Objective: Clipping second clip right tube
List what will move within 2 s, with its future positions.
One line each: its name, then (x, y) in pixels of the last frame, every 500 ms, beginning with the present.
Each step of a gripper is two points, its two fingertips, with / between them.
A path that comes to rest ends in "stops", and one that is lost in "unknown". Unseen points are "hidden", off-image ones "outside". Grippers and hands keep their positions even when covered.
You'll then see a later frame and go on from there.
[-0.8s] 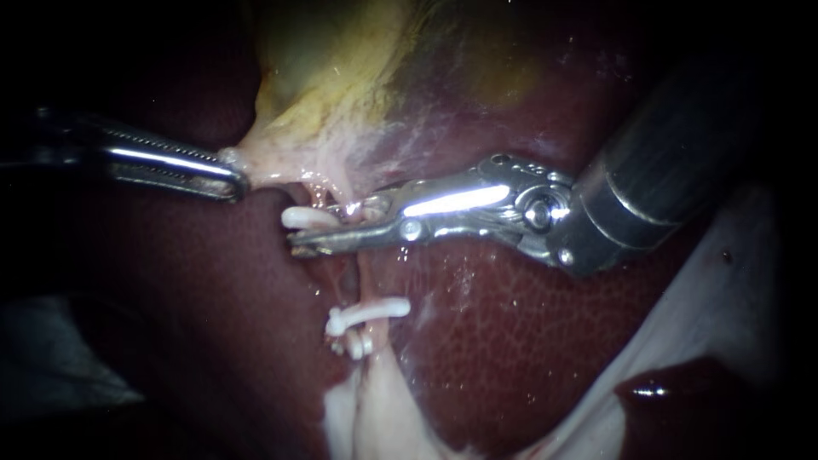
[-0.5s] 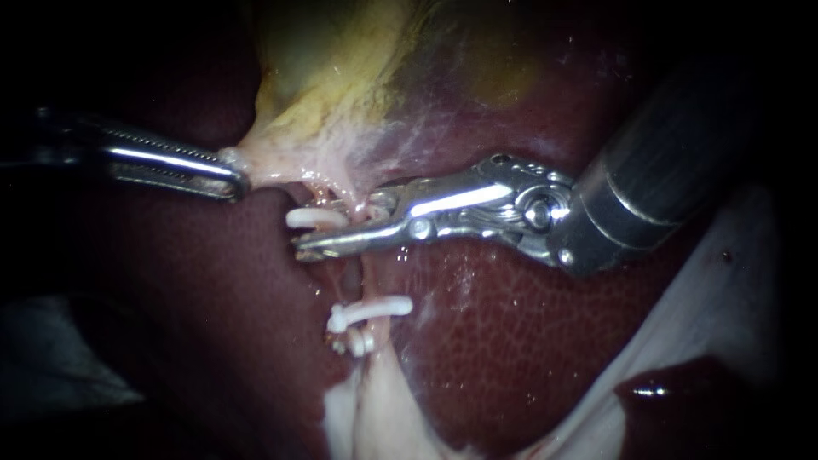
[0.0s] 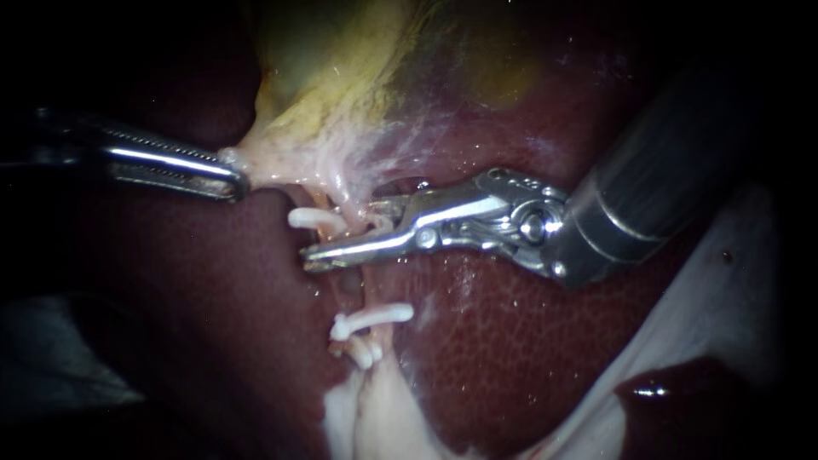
white surgical clip: (357, 236) (358, 277) (357, 311) (345, 321) (336, 330)
right gripper: (318, 216)/(303, 259) (318, 260)/(309, 304) (316, 299)/(311, 341) (303, 318)/(302, 347) (293, 333)/(294, 351)

